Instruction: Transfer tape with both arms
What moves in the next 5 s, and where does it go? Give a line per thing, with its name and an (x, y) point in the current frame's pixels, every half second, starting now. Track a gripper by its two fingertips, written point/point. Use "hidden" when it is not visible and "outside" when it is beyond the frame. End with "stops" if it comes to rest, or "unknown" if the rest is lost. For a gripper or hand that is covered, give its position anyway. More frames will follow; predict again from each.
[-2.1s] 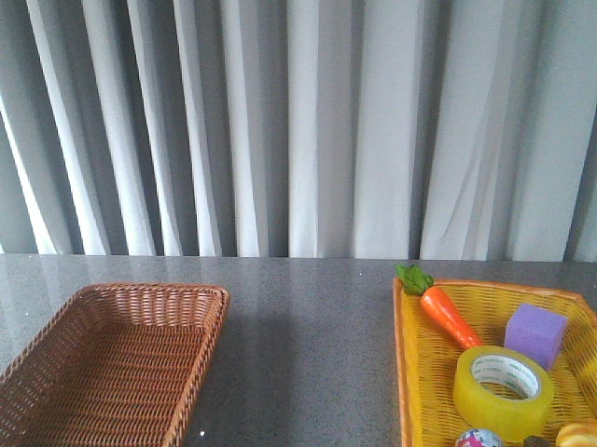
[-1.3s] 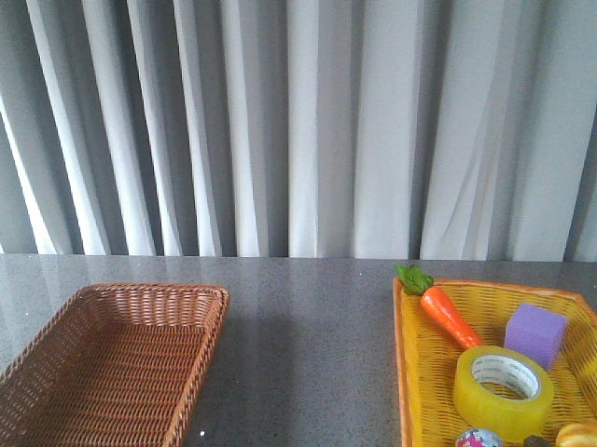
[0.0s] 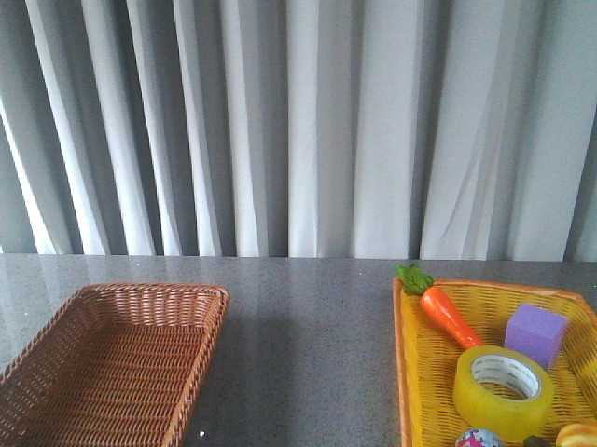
yellow tape roll: (503, 393) (503, 393) (503, 393) (503, 393) (503, 393) (502, 391) (500, 384) (472, 352) (351, 284) (301, 387) (307, 401)
robot's left gripper: outside outside outside outside/(15, 235) outside/(51, 259) outside/(52, 263) outside/(52, 264) outside/(52, 267) outside/(51, 278) stops
robot's right gripper: outside outside (532, 338)/(594, 331) (493, 309)/(548, 310) (520, 333)/(572, 338) (502, 380)/(549, 384) (523, 379)/(538, 381) (525, 345)/(540, 345) (362, 267)/(375, 264) (322, 371)/(334, 365) (326, 385)/(341, 378)

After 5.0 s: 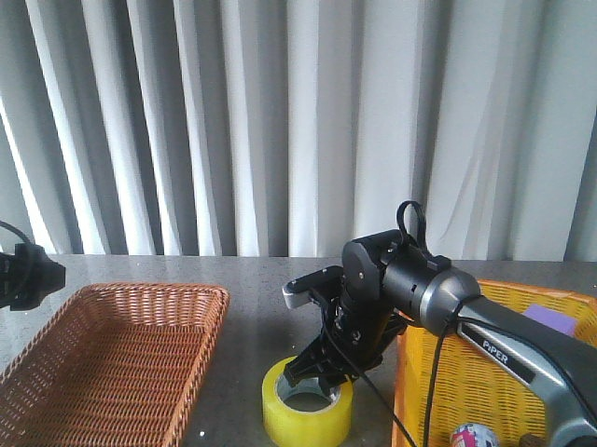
robot's left gripper: outside/(52, 280) outside/(52, 281) outside/(52, 284) (9, 288)/(66, 283) (53, 287)/(107, 288) (140, 211)/(188, 218) (242, 314)/(284, 322) (259, 351)/(300, 362) (258, 371)/(298, 382) (260, 388)/(292, 396) (269, 395)/(282, 398)
robot's right gripper: (325, 385)/(342, 378) (321, 393)/(349, 380) (339, 287)/(369, 274) (572, 199)/(595, 199) outside outside outside outside outside stops

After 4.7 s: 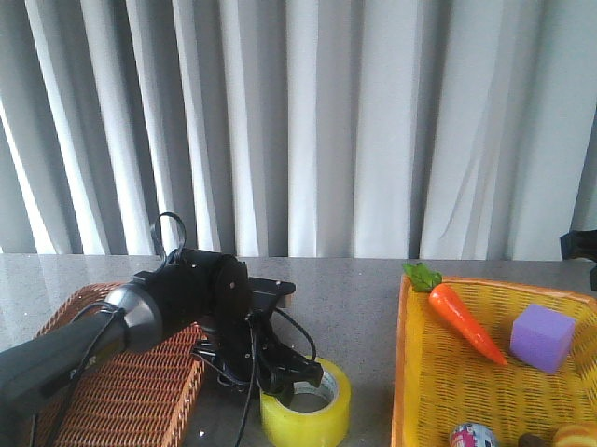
yellow tape roll: (305, 403) (297, 404) (183, 297) (94, 225) (128, 325) (112, 353) (115, 370) (118, 376) stops
robot's left gripper: (266, 393)/(289, 399) (267, 391)/(280, 394) (220, 220)/(235, 222) (57, 226)/(75, 228) (96, 313)/(111, 315) (64, 346)/(80, 345) (82, 369)/(97, 368) (74, 371)/(104, 369) (85, 291)/(126, 283) (31, 150)/(61, 148) (41, 141)/(41, 141)
robot's right gripper: outside outside (595, 279)/(595, 279) (590, 278)/(590, 278) (590, 278)/(590, 278) (590, 278)/(590, 278) (590, 278)/(590, 278) (590, 278)/(590, 278) (590, 278)/(590, 278) (584, 274)/(584, 274) outside

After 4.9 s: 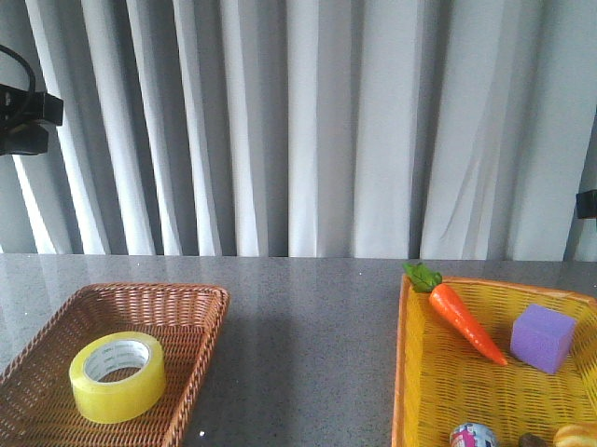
robot's left gripper: (41, 142)/(41, 142) (41, 141)/(41, 141) outside outside outside outside stops

